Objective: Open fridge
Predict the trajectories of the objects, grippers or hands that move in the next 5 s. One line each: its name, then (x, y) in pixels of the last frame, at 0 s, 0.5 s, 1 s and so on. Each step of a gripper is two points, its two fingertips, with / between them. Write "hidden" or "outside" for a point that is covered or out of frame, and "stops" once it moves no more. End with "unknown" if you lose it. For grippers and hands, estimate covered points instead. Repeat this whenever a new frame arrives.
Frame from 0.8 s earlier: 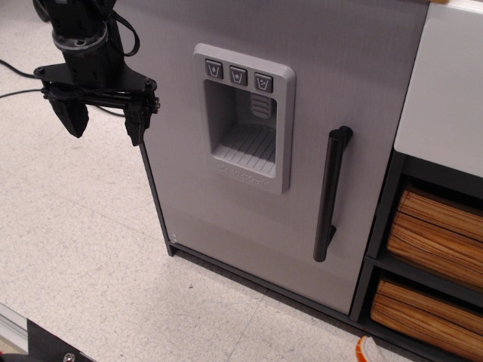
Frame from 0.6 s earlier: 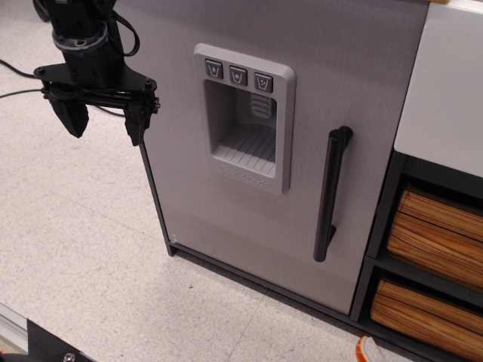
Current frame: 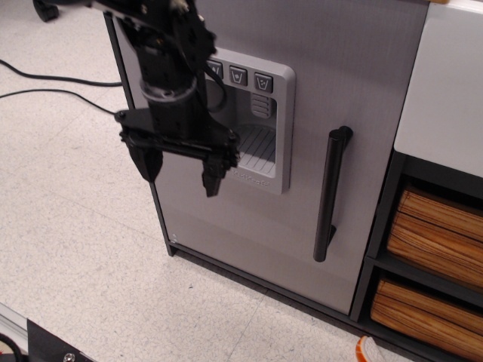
gray toy fridge door: (264, 136) (264, 136) (264, 136) (264, 136) (261, 140) (252, 151) (248, 156) (244, 158) stops
black robot gripper: (151, 181)/(211, 196) (239, 197)/(299, 216) (269, 177)/(321, 194) (299, 158)/(344, 173) (309, 155)/(344, 168) (290, 177)/(311, 188) (239, 190)/(277, 209) (210, 208)/(269, 236) (303, 255)/(366, 289) (373, 271)/(437, 305) (413, 256)/(478, 287)

